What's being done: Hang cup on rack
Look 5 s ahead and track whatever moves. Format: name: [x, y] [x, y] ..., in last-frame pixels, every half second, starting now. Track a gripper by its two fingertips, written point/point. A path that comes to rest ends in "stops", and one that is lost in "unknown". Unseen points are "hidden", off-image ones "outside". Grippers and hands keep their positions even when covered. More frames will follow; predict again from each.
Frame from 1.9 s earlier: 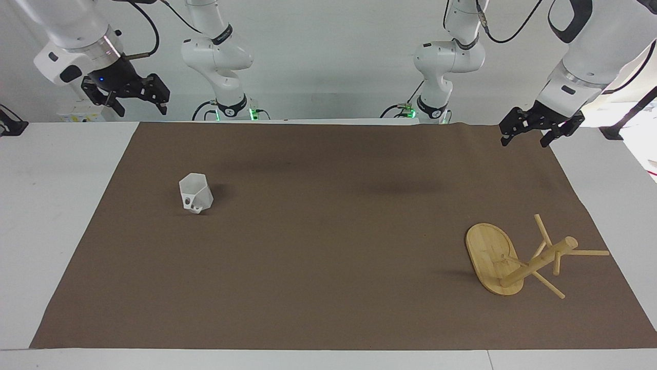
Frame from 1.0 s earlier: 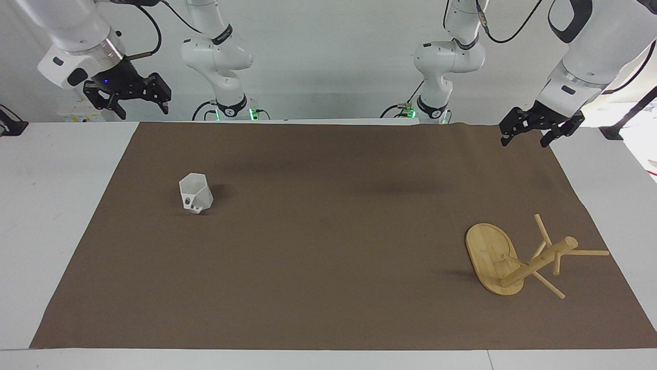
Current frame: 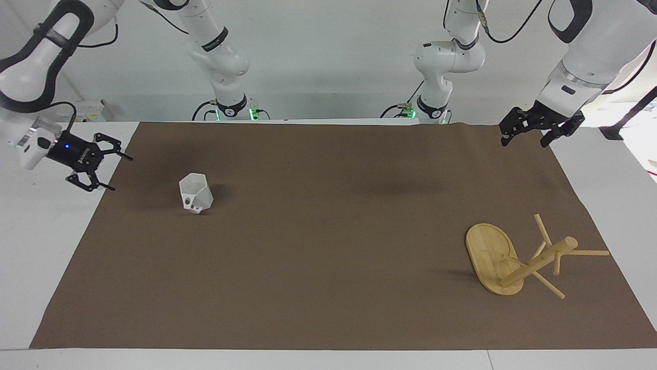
white faceted cup: [196, 193] [196, 193] [196, 193] [196, 193] [196, 193] [196, 193] [196, 193] [198, 192] [200, 191] [230, 182] [284, 175]
robot's left gripper: [506, 143]/[543, 143] [506, 143]/[543, 143] [506, 143]/[543, 143] [506, 143]/[543, 143] [506, 142]/[542, 143] [506, 143]/[543, 143] [509, 143]/[546, 143] [512, 143]/[549, 143] [513, 143]/[549, 143] [508, 144]/[545, 144] [433, 160]/[465, 153]
robot's right gripper: [116, 189]/[131, 162] [161, 204]/[170, 179] [183, 196]/[191, 172] [187, 203]/[196, 179] [189, 204]/[199, 180] [194, 205]/[204, 181] [198, 206]/[208, 183] [202, 206]/[211, 183] [205, 205]/[212, 185] [237, 196]/[240, 175] [299, 186]/[301, 162]

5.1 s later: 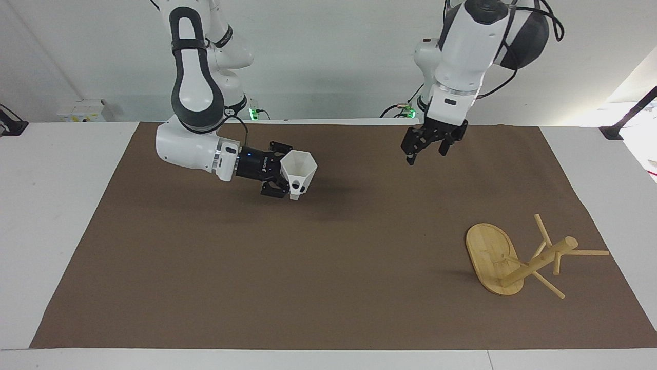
white faceted cup: [298, 174] [313, 178] [313, 178] [312, 180] [311, 182] [312, 182] [318, 195] [327, 227] [369, 239] [419, 251] [455, 258]
robot's left gripper: [413, 162]/[442, 154] [361, 180]/[389, 169] [336, 178]/[366, 169] [319, 178]/[347, 175] [321, 177]/[323, 177] [322, 178]/[324, 178] [328, 184]/[329, 184] [333, 218]/[335, 218] [375, 232]/[376, 232] [422, 243]/[422, 243] [458, 250]/[458, 249]
robot's right gripper: [305, 189]/[308, 165] [319, 193]/[322, 170] [318, 194]/[322, 171] [318, 195]/[322, 171] [316, 196]/[320, 173] [314, 196]/[318, 168] [261, 189]/[264, 159] [186, 185]/[191, 157] [154, 181]/[168, 151] [135, 150]/[168, 131] [126, 116]/[166, 111]

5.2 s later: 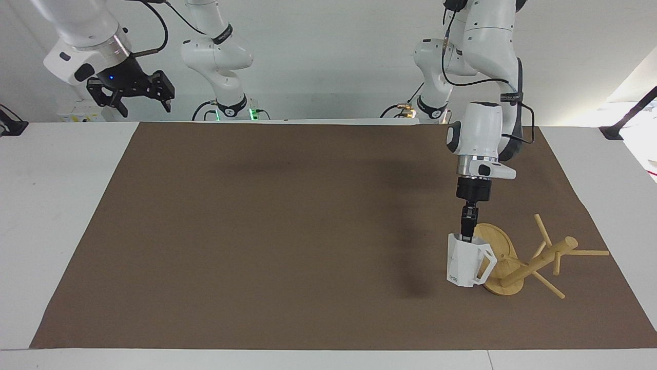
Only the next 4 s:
white faceted cup: [469, 261] [470, 260] [485, 261] [497, 263] [503, 266] stops
robot's left gripper: [467, 251]/[467, 251] [467, 250]/[467, 250] [482, 251]/[482, 251] [492, 251]/[491, 250] [501, 251]/[498, 242] [519, 218]/[517, 200] [508, 184]/[527, 171] [503, 162]/[535, 161] [510, 150]/[545, 152]

